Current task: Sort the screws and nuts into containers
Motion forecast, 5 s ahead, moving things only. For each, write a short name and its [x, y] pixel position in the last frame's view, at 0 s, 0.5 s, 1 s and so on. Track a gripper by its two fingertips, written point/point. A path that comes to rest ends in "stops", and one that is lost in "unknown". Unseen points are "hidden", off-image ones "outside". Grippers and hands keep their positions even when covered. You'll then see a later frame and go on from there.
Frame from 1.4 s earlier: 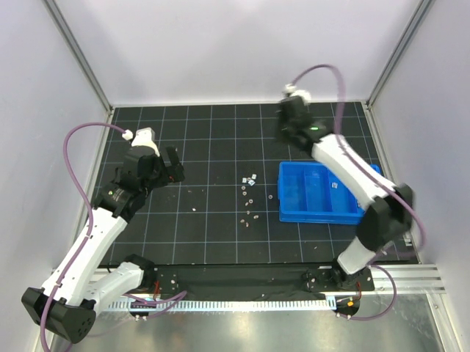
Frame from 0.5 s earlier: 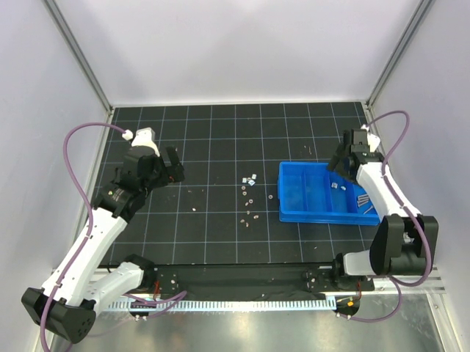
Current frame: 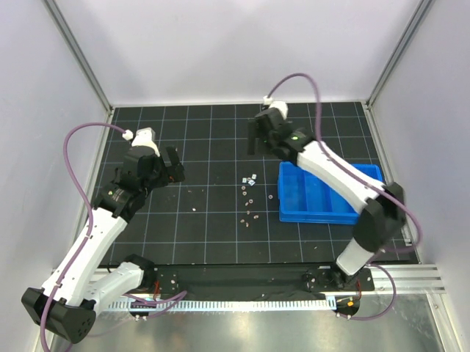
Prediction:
silver square nut: [254, 176] [254, 177] [254, 177] [255, 178] [256, 179] [269, 178] [302, 187] [334, 195] hidden hidden hidden
robot's right gripper: [253, 147]/[276, 147] [248, 174]/[262, 173] [250, 173]/[260, 173] [250, 175]/[257, 175] [253, 176]/[258, 177] [263, 159]/[268, 160] [339, 164]/[344, 167] [336, 174]/[353, 184] [255, 159]/[275, 158] [236, 183]/[251, 180] [233, 181]/[246, 180]

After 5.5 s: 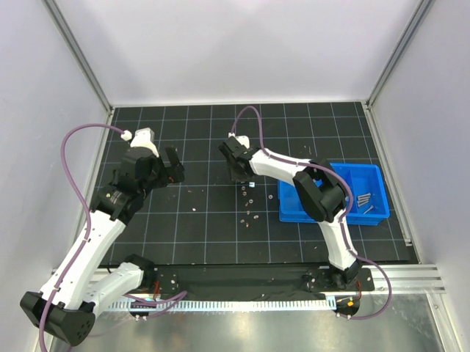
silver square nut: [243, 180] hidden hidden hidden hidden hidden hidden hidden hidden [336, 185] hidden
robot's right gripper: [236, 181]/[246, 179] [240, 180]/[244, 179] [272, 139]/[277, 140] [344, 181]/[348, 184] [322, 161]/[340, 169] [241, 170]/[258, 168] [246, 182]/[260, 182] [250, 183]/[257, 184] [253, 179]/[258, 179] [328, 147]/[333, 149] [336, 183]/[346, 189]

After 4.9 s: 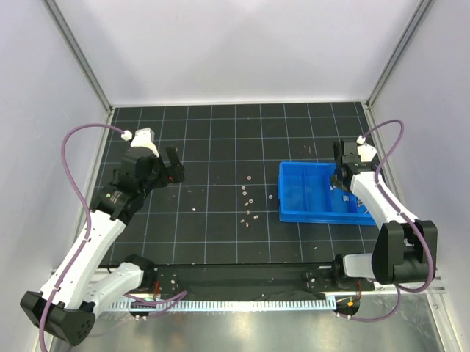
small hex nut: [270, 197] [270, 197] [270, 197] hidden hidden hidden hidden hidden hidden hidden [320, 194]
robot's right gripper: [339, 184]/[345, 187] [278, 147]/[299, 150] [249, 181]/[264, 180] [262, 191]/[275, 191] [267, 193]/[278, 194] [267, 194]/[276, 195] [269, 196]/[275, 197] [270, 195]/[273, 195] [262, 160]/[265, 160] [321, 172]/[325, 173] [314, 178]/[329, 183]

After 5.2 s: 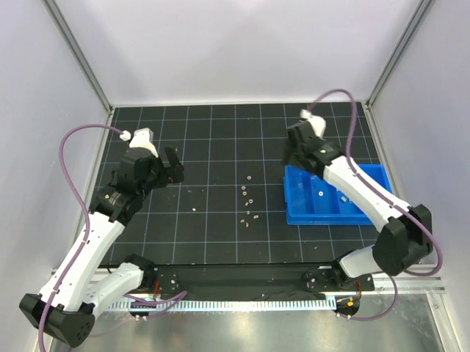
robot's right gripper: [288, 160]/[306, 163] [248, 181]/[259, 180] [242, 175]/[252, 174] [246, 176]/[252, 176] [248, 176]/[251, 176] [255, 158]/[258, 158] [325, 176]/[328, 177] [304, 168]/[324, 173] [242, 188]/[259, 185] [238, 191]/[251, 189] [240, 189]/[248, 188]

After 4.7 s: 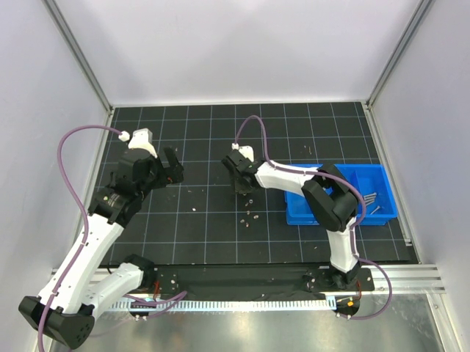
robot's right gripper: [238, 191]/[249, 189] [241, 188]/[245, 188] [250, 178]/[251, 178] [279, 140]/[290, 142] [287, 110]/[303, 113] [290, 116]/[303, 117] [292, 120]/[302, 120] [293, 120]/[299, 120] stops

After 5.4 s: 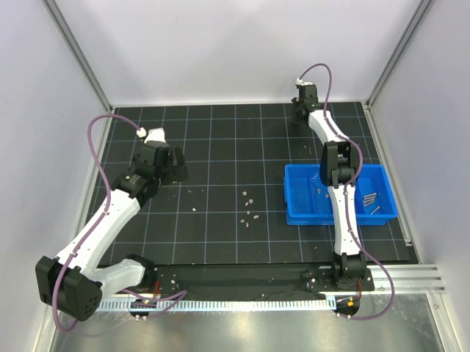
robot's right gripper: [295, 121]/[298, 121] [295, 126]/[298, 126] [296, 134]/[300, 134] [294, 139]/[299, 140] [289, 149]/[295, 150] [290, 146]/[297, 146] [290, 142]/[298, 143] [290, 144]/[297, 144] [290, 143]/[295, 143] stops

